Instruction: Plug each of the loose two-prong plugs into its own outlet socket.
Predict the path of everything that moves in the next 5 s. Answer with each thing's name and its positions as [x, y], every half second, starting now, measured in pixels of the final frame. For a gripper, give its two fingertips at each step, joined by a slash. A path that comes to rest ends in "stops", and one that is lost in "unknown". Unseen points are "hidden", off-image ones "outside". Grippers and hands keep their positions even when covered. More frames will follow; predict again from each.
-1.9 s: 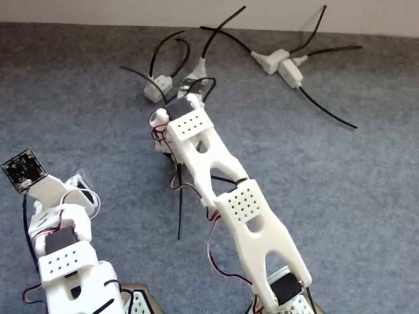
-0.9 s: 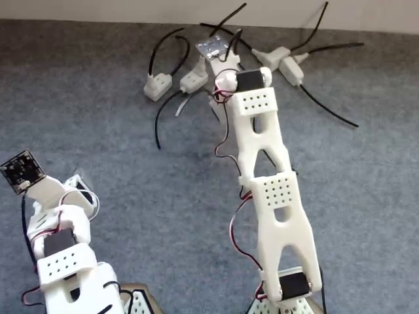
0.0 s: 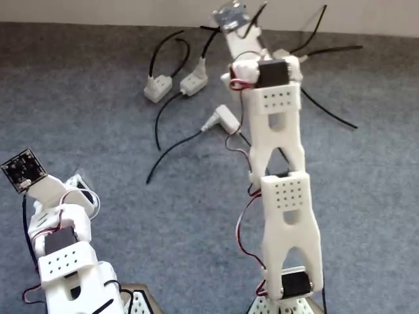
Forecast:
left gripper: [63, 184]/[79, 169] [34, 143]/[54, 128] [0, 211]/[37, 196] [30, 258]/[71, 251] [77, 186]/[113, 182] [107, 167]/[131, 168] [112, 187]/[126, 188] [117, 212]/[127, 214] [118, 220]/[128, 221] stops
right gripper: [237, 80]/[263, 65] [292, 27]/[308, 21] [412, 97]/[418, 105] outside [343, 221]/[390, 215] [283, 169]/[312, 169] [272, 194]/[288, 195] [268, 210]/[279, 212] [267, 216]/[277, 217] stops

